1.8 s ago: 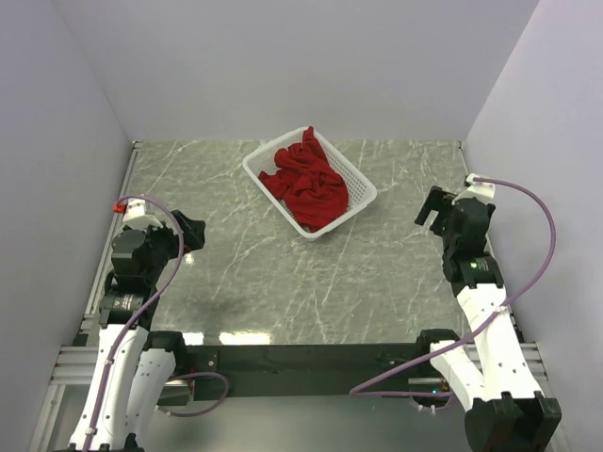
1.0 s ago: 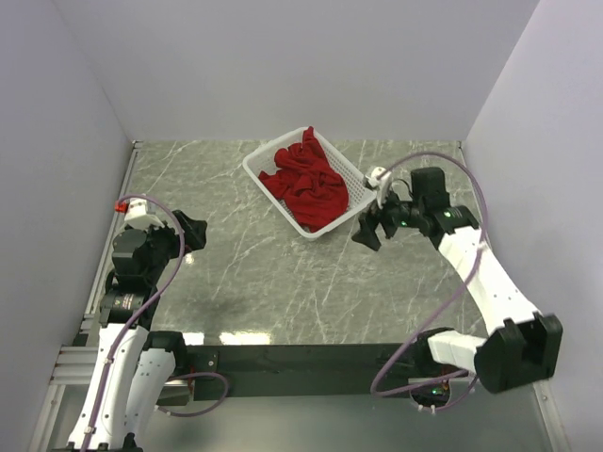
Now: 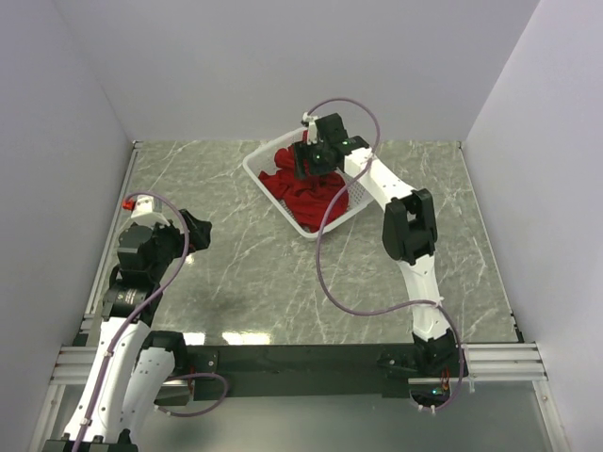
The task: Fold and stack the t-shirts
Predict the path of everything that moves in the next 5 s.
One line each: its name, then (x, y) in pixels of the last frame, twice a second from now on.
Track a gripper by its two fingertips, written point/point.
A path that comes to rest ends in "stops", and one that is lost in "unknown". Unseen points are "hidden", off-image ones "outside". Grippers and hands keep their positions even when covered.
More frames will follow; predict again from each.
red t-shirt: (309, 184) (306, 179) (359, 145) (416, 153) (424, 204) (398, 244) stops
white plastic basket: (309, 183) (309, 183) (309, 183) (309, 183) (309, 183) (309, 183) (309, 183) (306, 184) (256, 172) (201, 158) (194, 156)
robot's left gripper: (179, 230)/(209, 223) (181, 230)/(211, 223) (184, 233)/(212, 224) (188, 237)/(214, 226) (195, 236)/(219, 224) (221, 232)/(241, 219) (259, 222)/(281, 206) (280, 218)/(282, 216) (203, 215)/(204, 212) (200, 196)/(202, 189) (194, 200)/(208, 173)
robot's right gripper: (295, 177)/(313, 172) (300, 176)/(300, 176) (398, 54)/(398, 54) (470, 23)/(470, 23) (417, 145)/(417, 145) (390, 221)/(411, 210) (377, 245)/(393, 236) (377, 242)/(393, 233) (376, 241)/(393, 233) (376, 241)/(393, 233) (383, 239)/(401, 230)

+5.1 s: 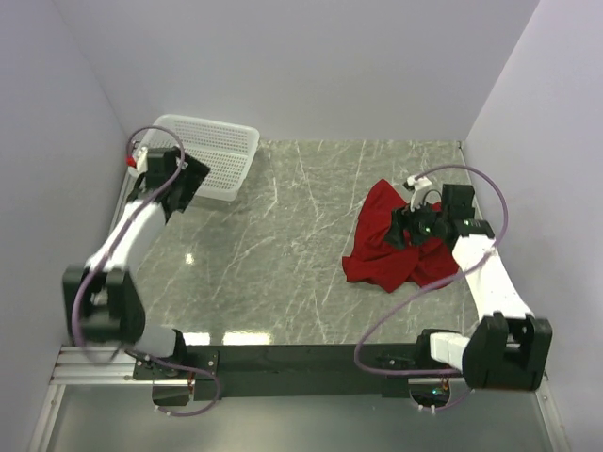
red t-shirt: (398, 244) (398, 244) (394, 248) (313, 243) (311, 244) (311, 246) (311, 247) (309, 245) (313, 196) (324, 178) (337, 198)
robot's left gripper: (191, 195)/(207, 169) (207, 220)/(228, 212) (230, 242)/(250, 238) (224, 237)/(244, 236) (224, 240)/(248, 234) (225, 246)/(249, 237) (234, 244)/(243, 241) (237, 231)/(237, 231) (210, 161)/(210, 161) (197, 127)/(197, 127) (227, 162)/(227, 162)
robot's right gripper: (385, 237)/(402, 229) (370, 247)/(384, 236) (349, 240)/(349, 240) (273, 208)/(273, 208) (315, 226)/(327, 213) (371, 231)/(385, 221) (367, 226)/(381, 220) (368, 225)/(368, 225) (424, 138)/(424, 138) (447, 123)/(447, 123) (433, 150)/(433, 150)

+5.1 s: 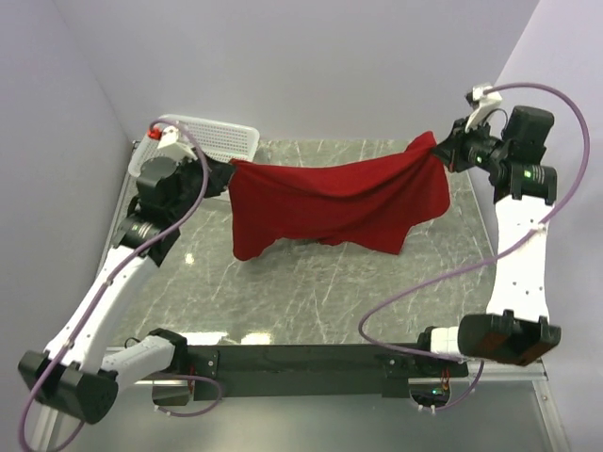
red t-shirt: (335, 200) (353, 154) (335, 263) stops
robot's left gripper: (234, 165)/(234, 165) (241, 137)/(241, 137) (246, 273)/(257, 267) (241, 252)/(260, 243) (265, 215)/(283, 210) (307, 205)/(321, 204) (306, 212)/(319, 213) (308, 215)/(308, 215) (296, 208)/(296, 208) (284, 227)/(284, 227) (282, 229)/(282, 229)
robot's right gripper: (434, 147)/(434, 147) (450, 115)/(450, 115) (412, 290)/(416, 281) (398, 254)/(408, 244) (393, 230)/(404, 228) (394, 230)/(405, 229) (397, 227)/(407, 227) (398, 224)/(409, 225) (405, 236)/(416, 234) (405, 273)/(413, 267) (407, 289)/(407, 289)

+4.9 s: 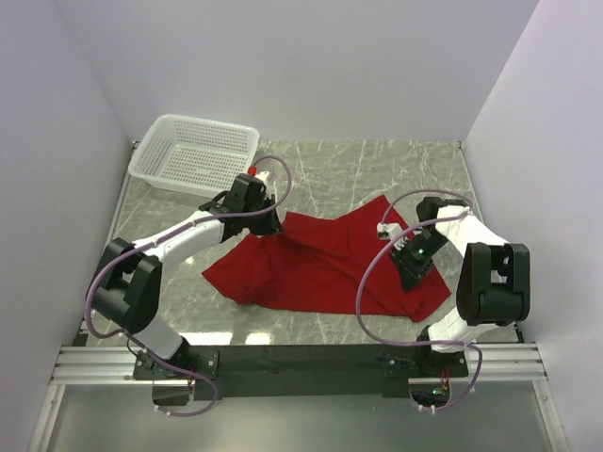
red t-shirt: (334, 266) (331, 251) (350, 214) (361, 199) (341, 269) stops
robot's left gripper: (283, 230)/(283, 230) (278, 151)/(278, 151) (265, 36)/(265, 36) (272, 233)/(272, 233) (259, 283)/(259, 283) (245, 252)/(266, 246) (278, 187)/(300, 182) (282, 184)/(301, 180) (283, 184)/(299, 180) (289, 183)/(295, 181) (292, 184)/(292, 184)
robot's right gripper: (404, 290)/(406, 288) (417, 185)/(417, 185) (491, 67)/(491, 67) (414, 273)/(414, 273) (404, 294)/(405, 291) (400, 254)/(410, 244) (425, 231)/(439, 230) (441, 233)/(455, 235) (444, 235)/(457, 237) stops

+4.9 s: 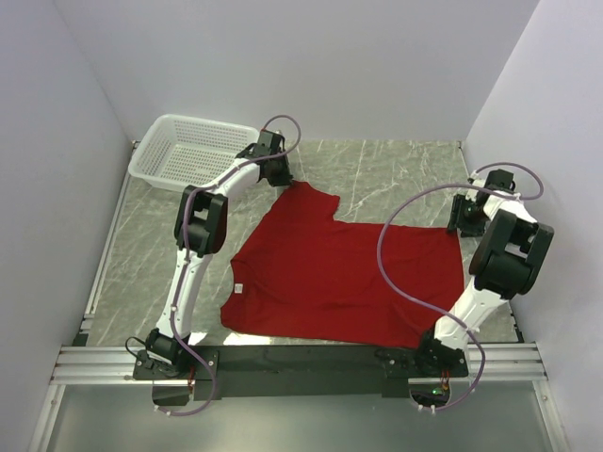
red t-shirt: (341, 274) (341, 274) (341, 271) (345, 249) (348, 230) (355, 181) (362, 132) (352, 155) (334, 226) (332, 251) (336, 249)
robot's left gripper: (292, 184)/(292, 184) (291, 183)/(291, 183) (287, 181)/(287, 181) (283, 154)/(283, 154) (280, 141)/(280, 141) (268, 96)/(268, 96) (186, 13)/(186, 13) outside (233, 48)/(233, 48) (278, 158)/(278, 158) (272, 130)/(272, 130)
robot's right gripper: (447, 232)/(460, 236) (449, 229)/(460, 232) (452, 231)/(452, 231) (453, 203)/(453, 203) (458, 176)/(458, 176) (473, 149)/(473, 149) (557, 72)/(557, 72) outside (497, 145)/(497, 145) (446, 204)/(446, 204) (452, 174)/(452, 174)

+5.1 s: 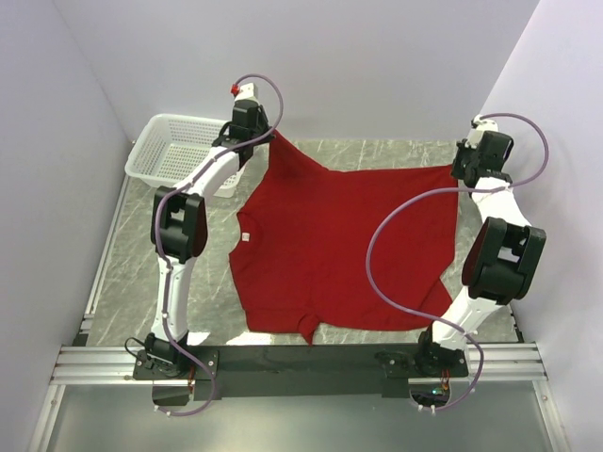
red t-shirt: (339, 243) (339, 245) (339, 251) (339, 257) (339, 262) stops
robot's left gripper: (271, 130)/(271, 130) (271, 139)/(271, 139) (263, 151)/(263, 151) (256, 173)/(256, 173) (254, 197)/(254, 197) (254, 205)/(254, 205) (254, 214)/(254, 214) stops
robot's right gripper: (454, 166)/(454, 166) (451, 177)/(451, 177) (452, 193)/(452, 193) (452, 205)/(452, 205) (452, 207)/(452, 207) (449, 220)/(449, 220) (440, 223)/(453, 221) (428, 216)/(438, 217) (437, 220)/(448, 223) (443, 230)/(443, 230) (446, 227)/(459, 230)

